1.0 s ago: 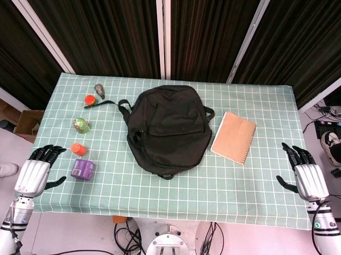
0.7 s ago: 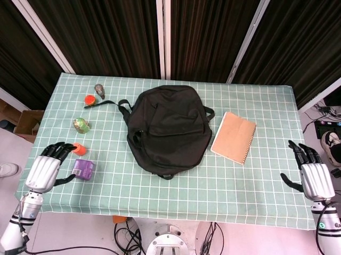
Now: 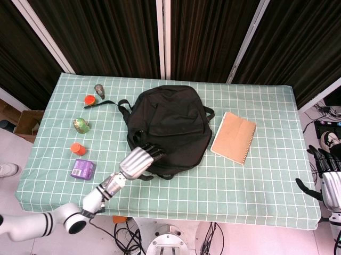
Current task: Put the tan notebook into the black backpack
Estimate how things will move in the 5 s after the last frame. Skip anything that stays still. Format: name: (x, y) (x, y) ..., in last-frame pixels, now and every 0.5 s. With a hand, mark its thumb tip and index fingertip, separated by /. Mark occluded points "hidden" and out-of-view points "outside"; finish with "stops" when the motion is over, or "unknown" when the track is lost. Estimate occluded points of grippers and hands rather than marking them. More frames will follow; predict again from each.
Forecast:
black backpack: (169, 130) (169, 130) (169, 134) (167, 151) (166, 152) (165, 149) (165, 149) (164, 148) (163, 145) (160, 143) (159, 143)
tan spiral notebook: (233, 138) (233, 138) (233, 138) (233, 138) (233, 138) (232, 137) (229, 134) (225, 130) (220, 125) (216, 122) (223, 127)
left robot hand: (153, 177)/(165, 155) (161, 166)/(174, 147) (165, 156)/(171, 145) (157, 152)/(165, 139) (152, 126)/(157, 118) (154, 125)/(158, 116) (154, 127)/(157, 118) (153, 128)/(156, 119) (152, 127)/(154, 118) (151, 125)/(152, 117) (150, 123)/(151, 116)
right robot hand: (296, 179)/(310, 146) (299, 180)/(313, 147) (296, 181)/(308, 148) (285, 180)/(287, 148) (269, 166)/(260, 140) (251, 157)/(241, 136) (237, 153)/(227, 137) (230, 148)/(221, 134) (221, 140)/(214, 127) (216, 138)/(209, 126) (223, 141)/(217, 130)

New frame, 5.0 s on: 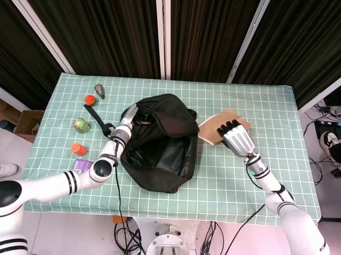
black backpack: (159, 143) (159, 142) (159, 142) (157, 140) (153, 132) (156, 138) (158, 139) stops
tan spiral notebook: (223, 127) (213, 145) (175, 171) (163, 152) (160, 136) (159, 134) (158, 135) (159, 137) (159, 137) (159, 137) hidden
left robot hand: (150, 123)/(151, 116) (149, 123)/(151, 115) (149, 123)/(151, 115) (145, 127)/(147, 118) (143, 132)/(147, 123) (146, 134)/(150, 126) (144, 135)/(148, 126) (137, 135)/(140, 126) (129, 127)/(133, 116) (136, 150)/(142, 133) (112, 157)/(116, 131)
right robot hand: (223, 141)/(217, 130) (225, 164)/(221, 155) (189, 186)/(182, 183) (167, 164)/(160, 160) (160, 148)/(156, 142) (156, 148)/(152, 140) (156, 151)/(150, 141) (184, 160)/(174, 144) (256, 177)/(251, 146) (287, 171)/(297, 138) (296, 172)/(309, 138)

